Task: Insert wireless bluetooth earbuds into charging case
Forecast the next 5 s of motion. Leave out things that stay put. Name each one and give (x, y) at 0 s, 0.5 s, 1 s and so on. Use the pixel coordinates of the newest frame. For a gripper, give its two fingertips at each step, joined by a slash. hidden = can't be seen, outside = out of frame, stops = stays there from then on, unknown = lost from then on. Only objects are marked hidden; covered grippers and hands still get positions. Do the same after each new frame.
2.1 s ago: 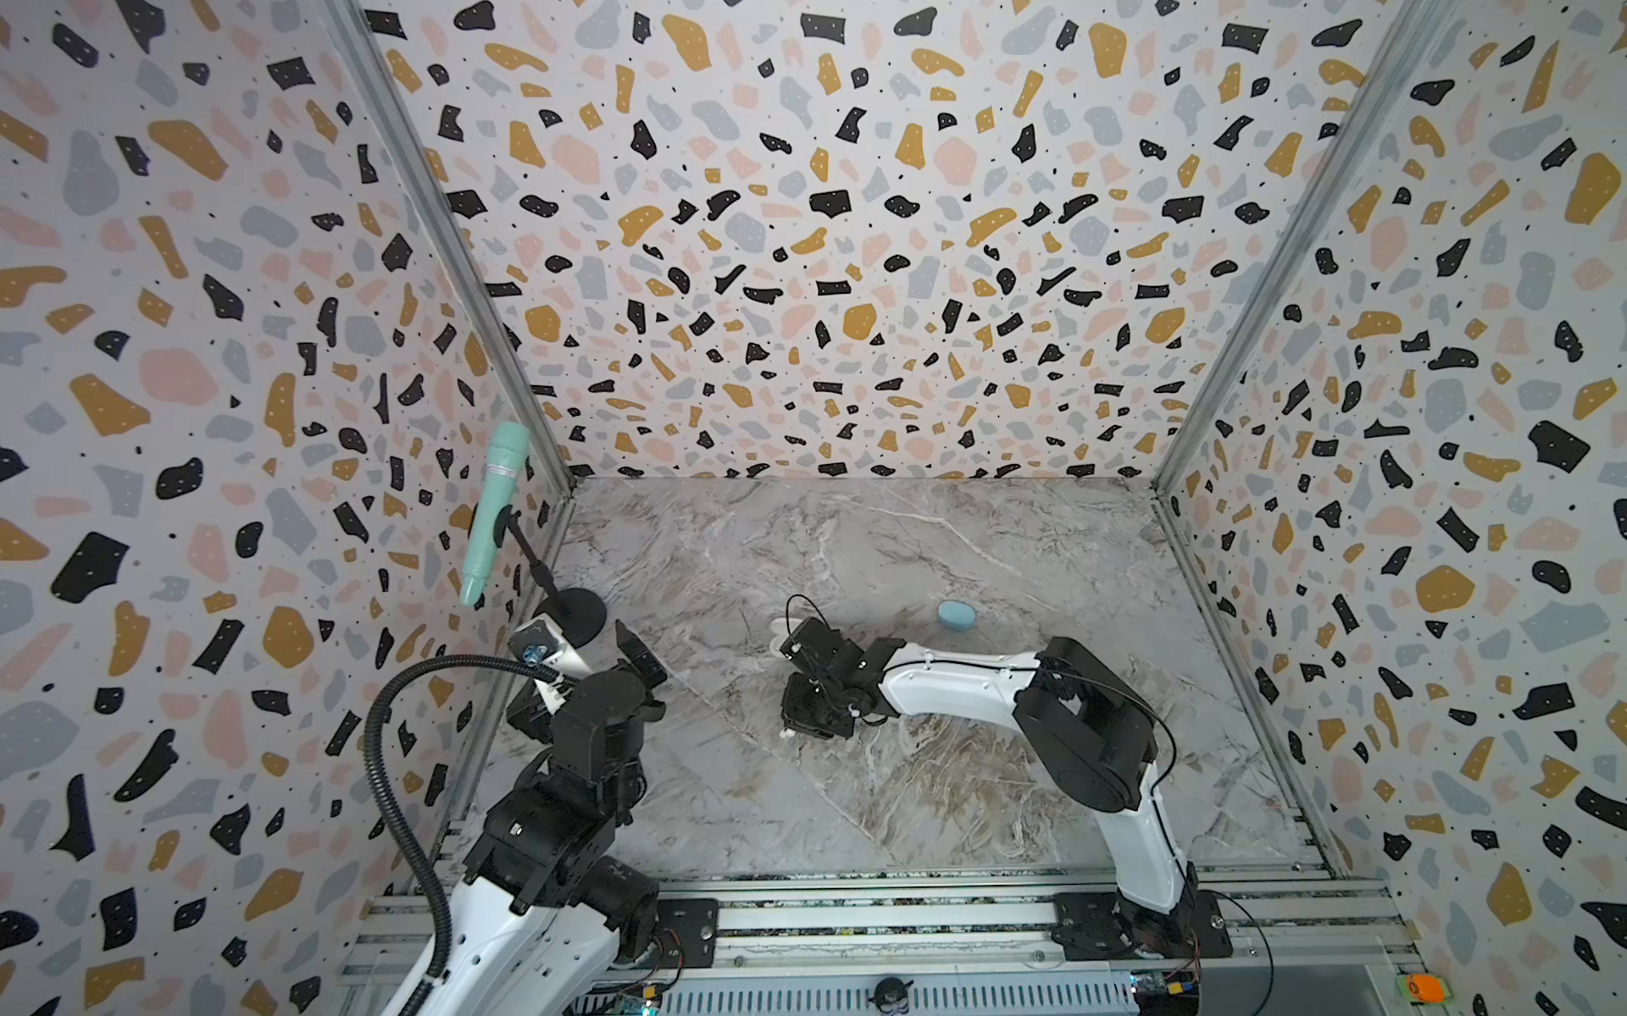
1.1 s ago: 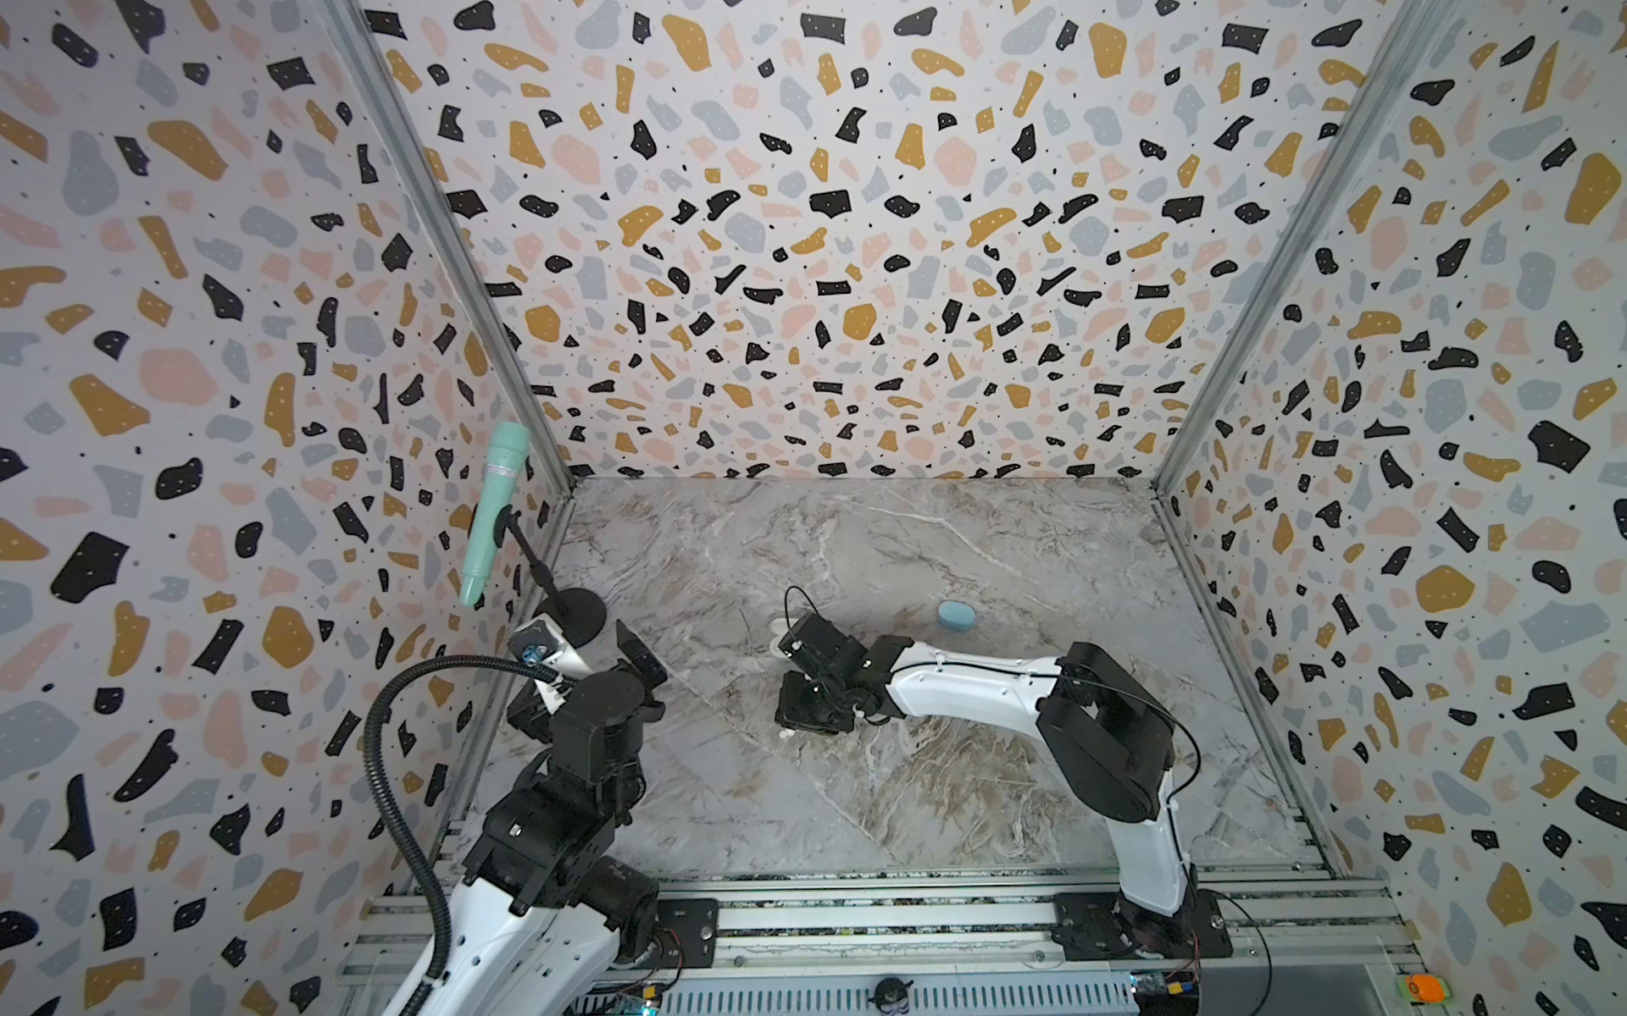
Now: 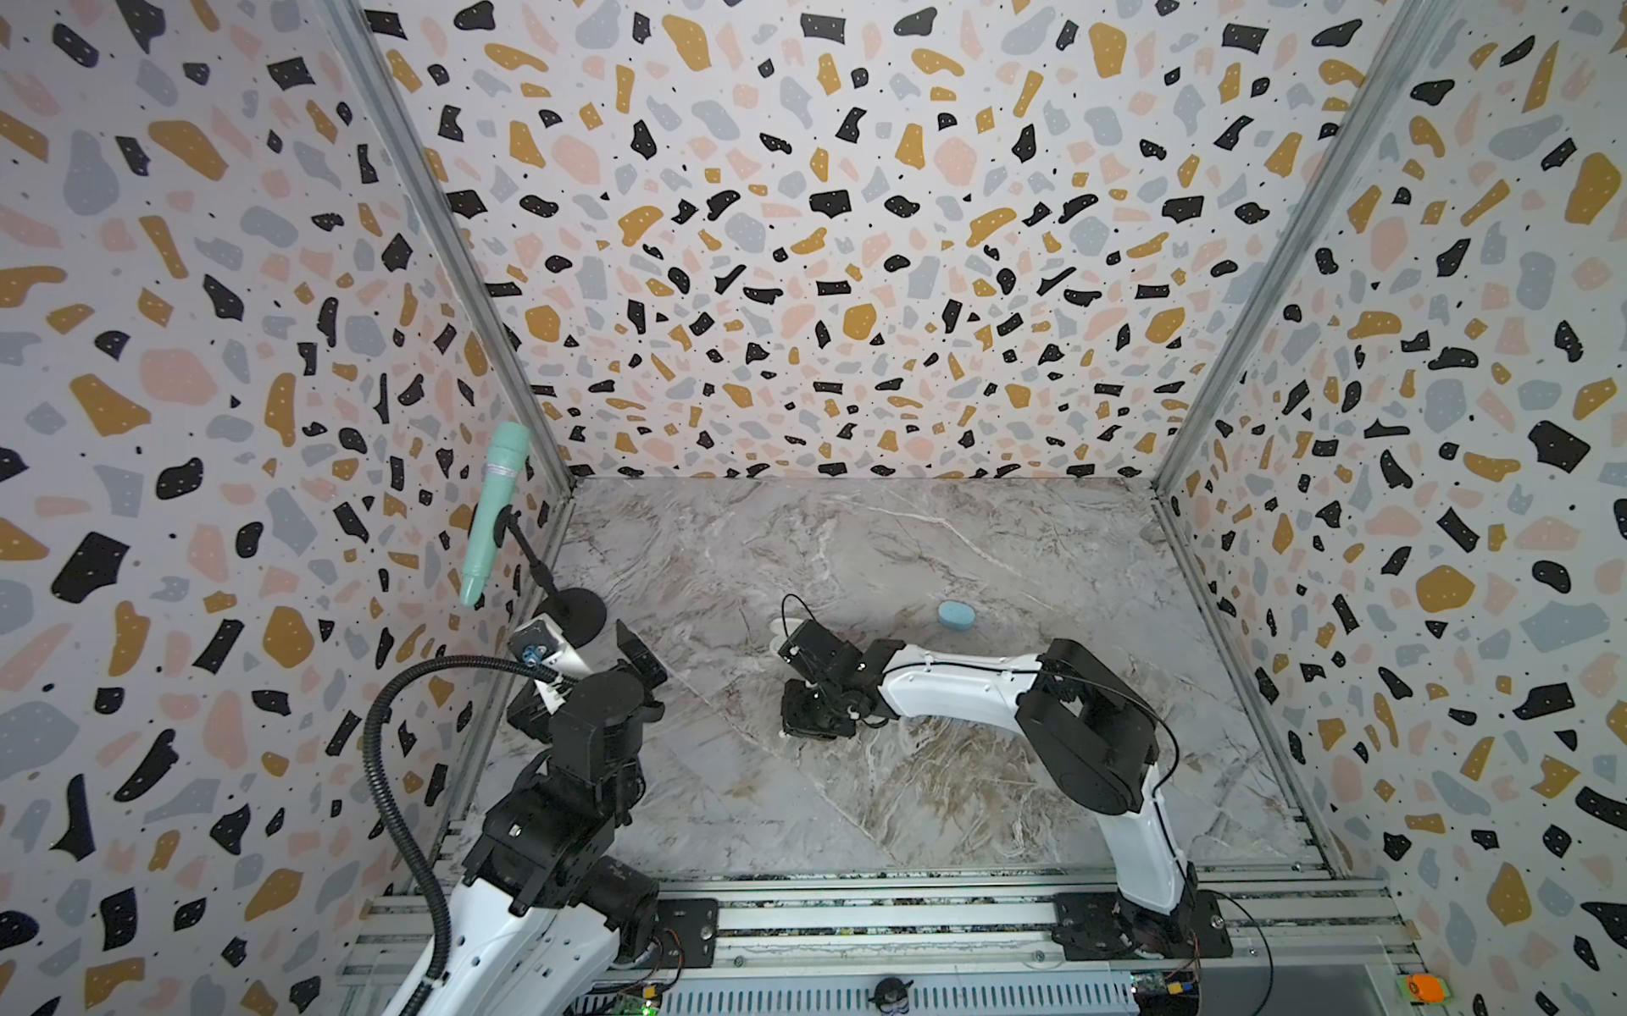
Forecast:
robot's right gripper: (785, 727)/(797, 729) (782, 727)/(792, 729) (779, 726)/(790, 728) (782, 718)/(790, 720) (785, 681)/(793, 683) (781, 647)/(789, 648) (778, 636)/(786, 638) (776, 636)/(784, 638) (777, 635)/(785, 637) (778, 640)/(786, 642) (786, 655)/(794, 656)

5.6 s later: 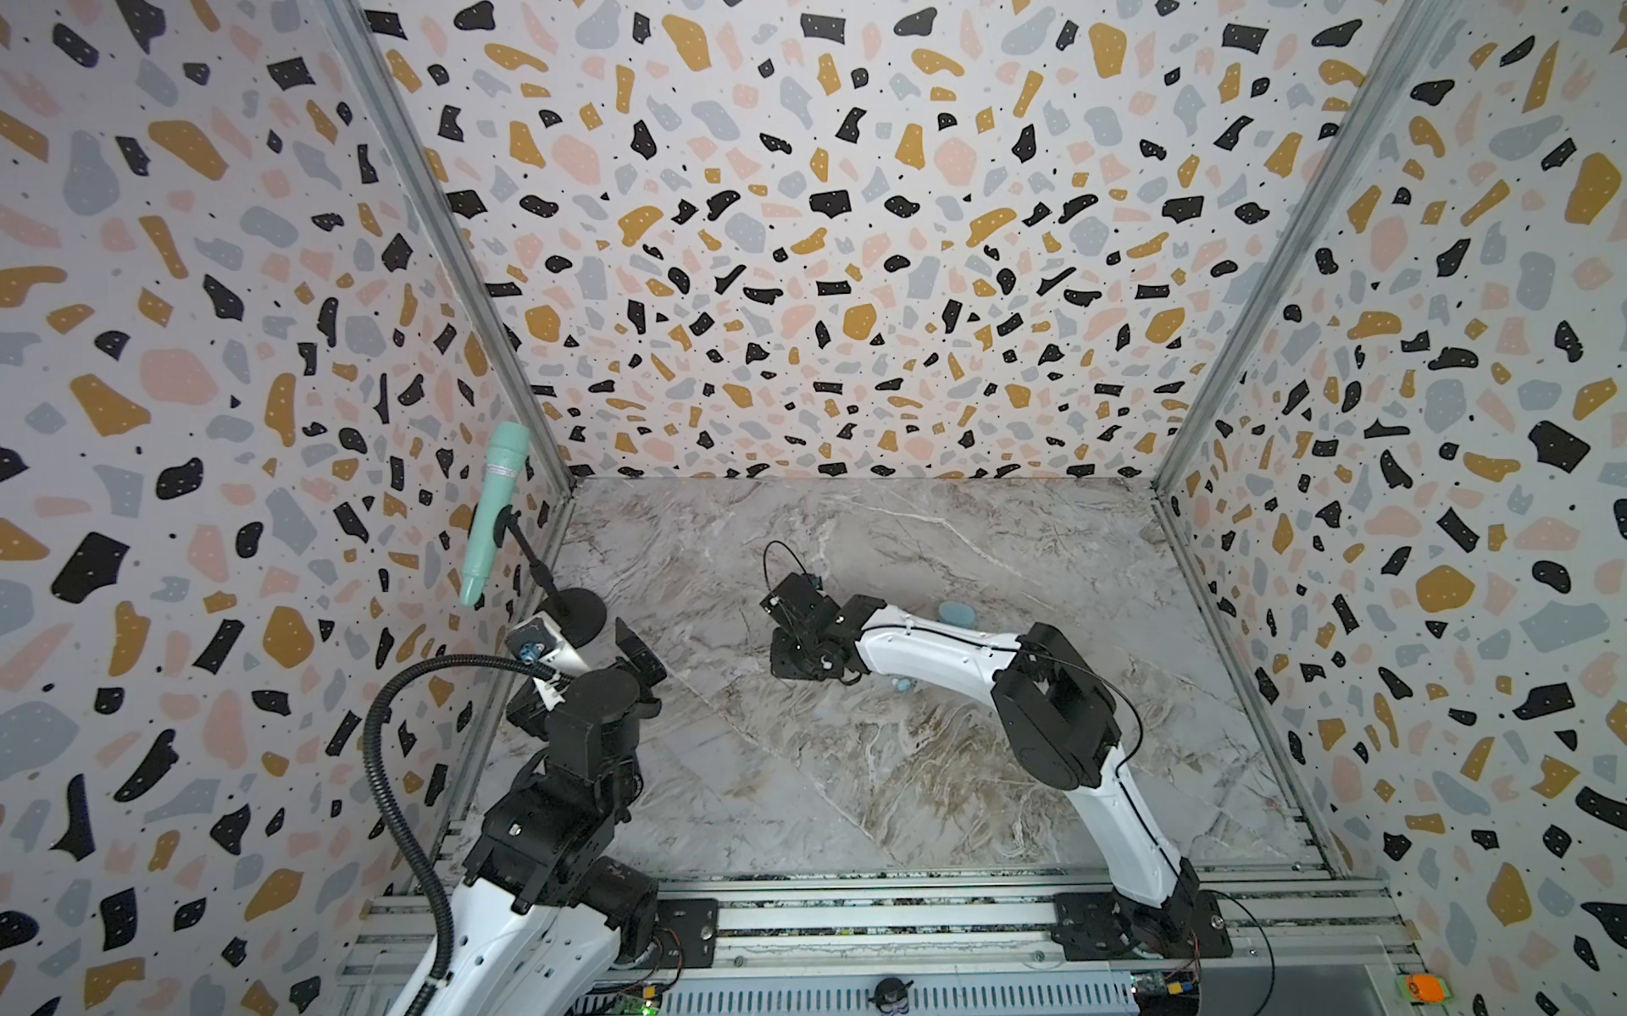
robot's left gripper: (544, 668)/(621, 623) (544, 668)/(621, 623) (543, 668)/(620, 624) (543, 668)/(620, 624) (543, 668)/(620, 623) (543, 668)/(620, 624) (545, 667)/(622, 623) (580, 656)/(657, 624) (595, 653)/(672, 625) stops
robot's right gripper: (786, 661)/(794, 661) (780, 656)/(789, 656) (782, 662)/(791, 662) (780, 661)/(789, 660) (778, 663)/(792, 663) (773, 663)/(791, 663) (734, 633)/(795, 634) (783, 587)/(828, 588) (771, 623)/(807, 617) (756, 639)/(791, 629) (756, 643)/(790, 633)

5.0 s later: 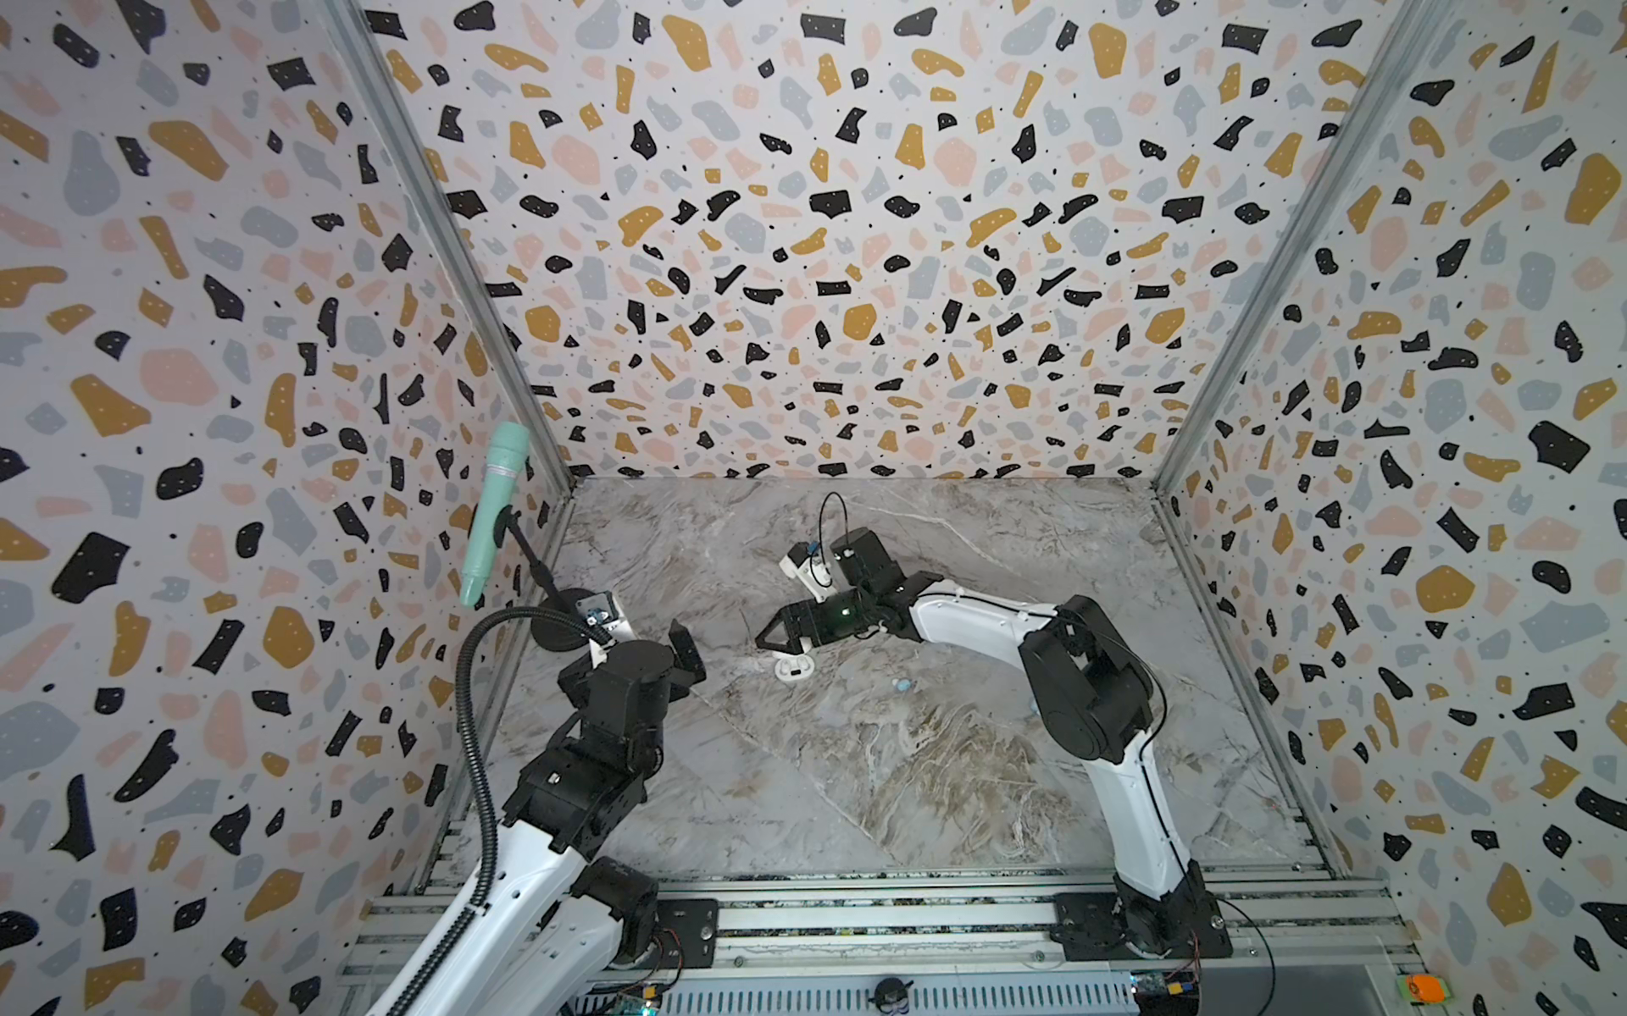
robot's left gripper: (598, 651)/(675, 625) (598, 651)/(675, 625) (613, 649)/(689, 628) (690, 637)/(764, 632) (756, 639)/(827, 641) (793, 648)/(861, 661) (818, 646)/(883, 667) stops
robot's right gripper: (756, 643)/(790, 633) (760, 664)/(795, 653) (802, 587)/(855, 578) (946, 574)/(995, 597) (942, 556)/(994, 578) (931, 560)/(979, 577) (923, 581)/(974, 596) (934, 605)/(984, 618) (936, 609)/(977, 620) stops

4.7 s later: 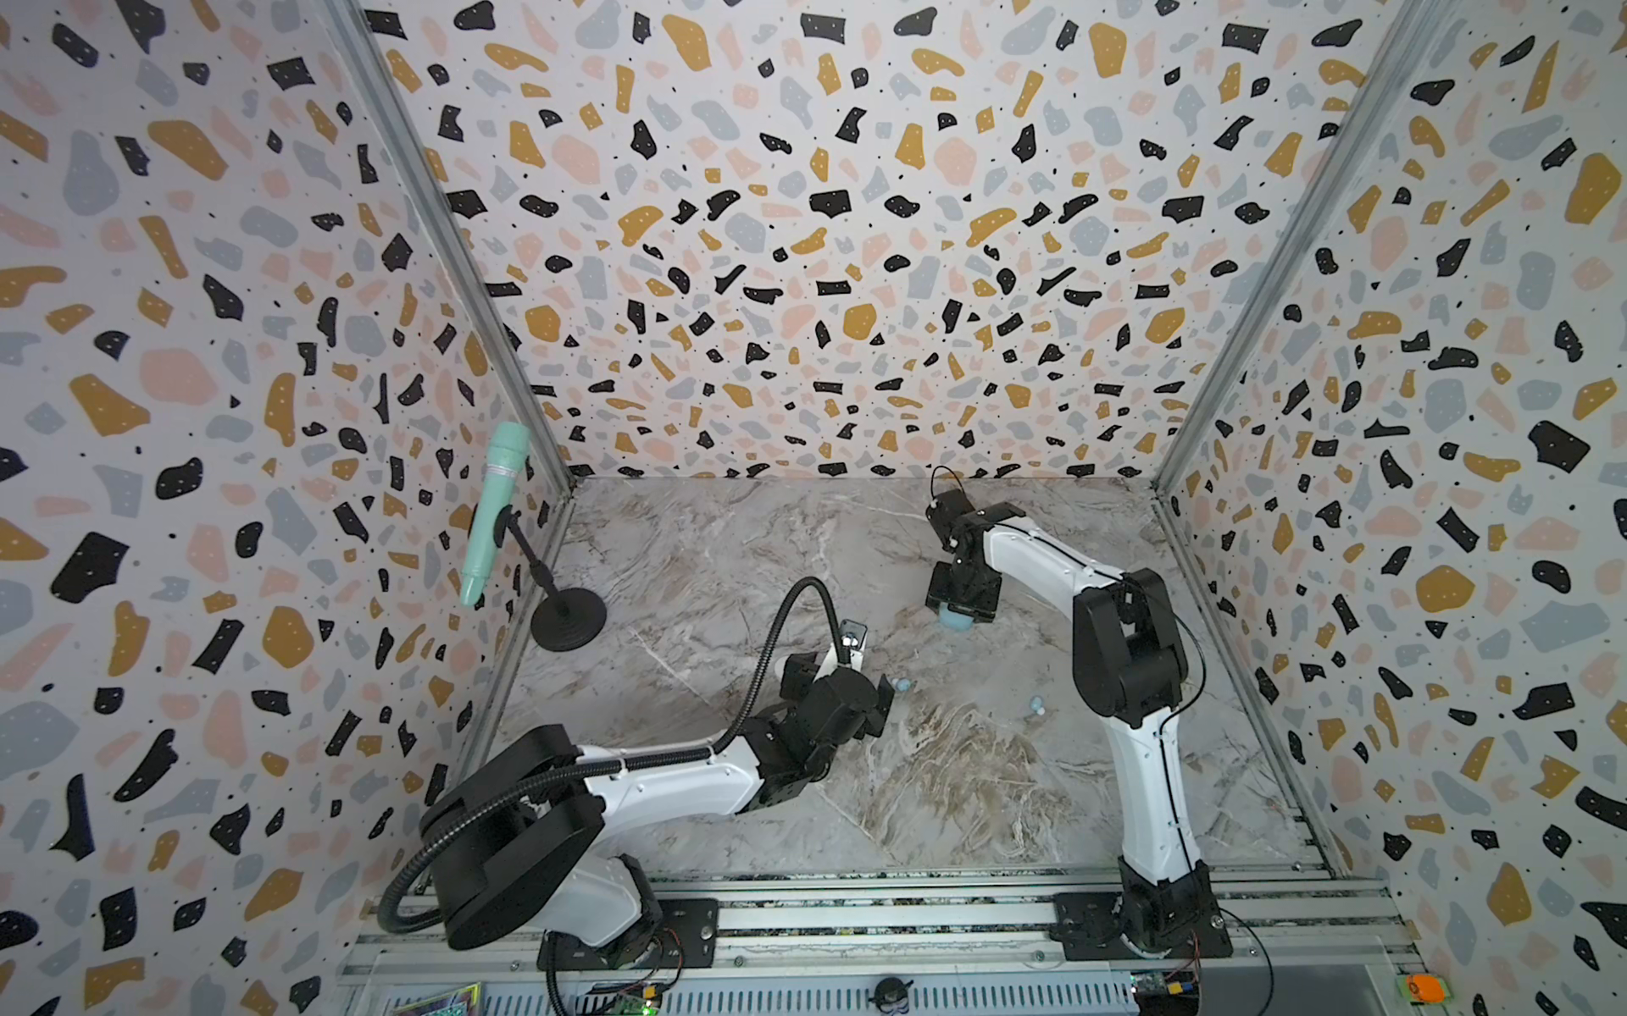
light blue charging case: (956, 612) (956, 613) (954, 618) (943, 624) (916, 634) (881, 683) (862, 693) stops
robot's left gripper: (818, 656)/(882, 679) (818, 656)/(882, 679) (816, 655)/(880, 678) (809, 633)/(878, 660) (810, 630)/(867, 681) (819, 648)/(861, 710) (833, 664)/(867, 733) (843, 680)/(866, 733) (844, 683)/(864, 728) stops
robot's right gripper: (937, 610)/(972, 620) (937, 615)/(972, 624) (936, 615)/(970, 625) (917, 619)/(951, 628) (892, 636)/(922, 634) (861, 694)/(885, 676) (847, 717)/(866, 694) stops

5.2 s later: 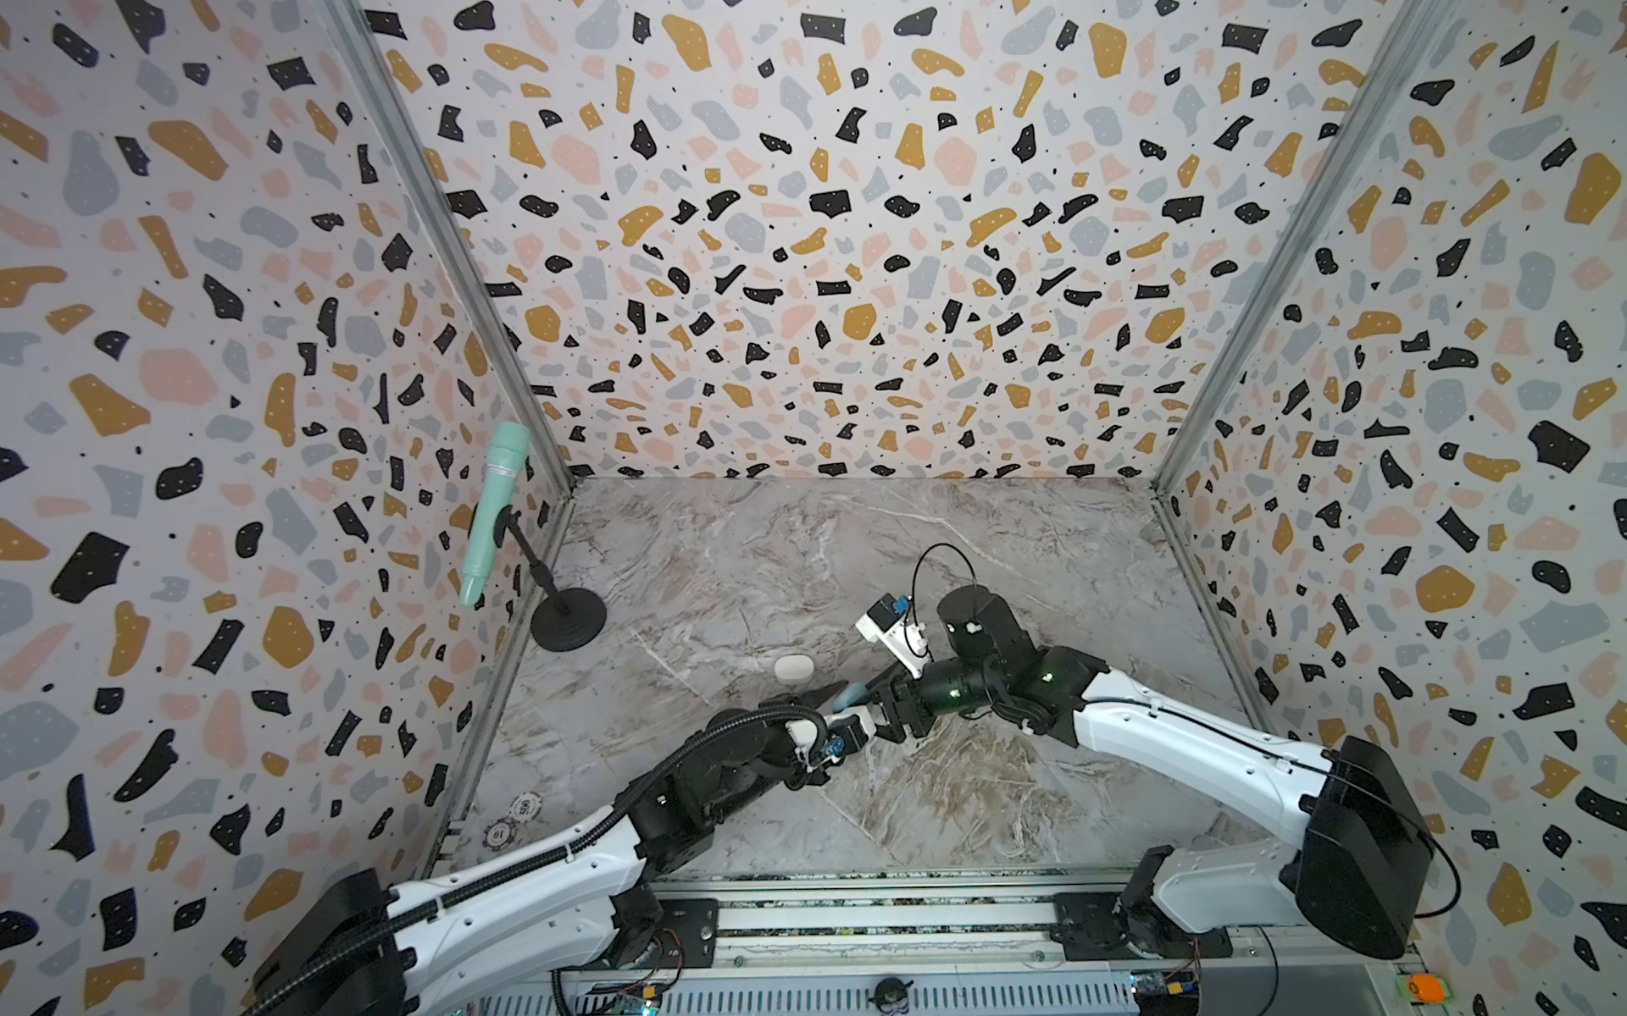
light blue charging case: (849, 696) (849, 695) (849, 693) (849, 693) (848, 693) (846, 693) (851, 695) (858, 715) (860, 740) stops
robot's left gripper: (845, 683)/(861, 717) (845, 683)/(859, 712) (844, 681)/(858, 710) (843, 679)/(858, 710) (842, 678)/(858, 709) (842, 679)/(857, 708) (846, 679)/(862, 709) (859, 698)/(872, 730) (867, 732)/(875, 765) stops
robot's right gripper: (840, 720)/(857, 700) (839, 718)/(856, 698) (839, 717)/(855, 697) (838, 717)/(855, 696) (837, 717)/(854, 697) (837, 716)/(853, 696) (866, 703)/(887, 665) (890, 754)/(895, 688) (869, 761)/(880, 695) (862, 781)/(876, 711) (864, 767)/(885, 701)

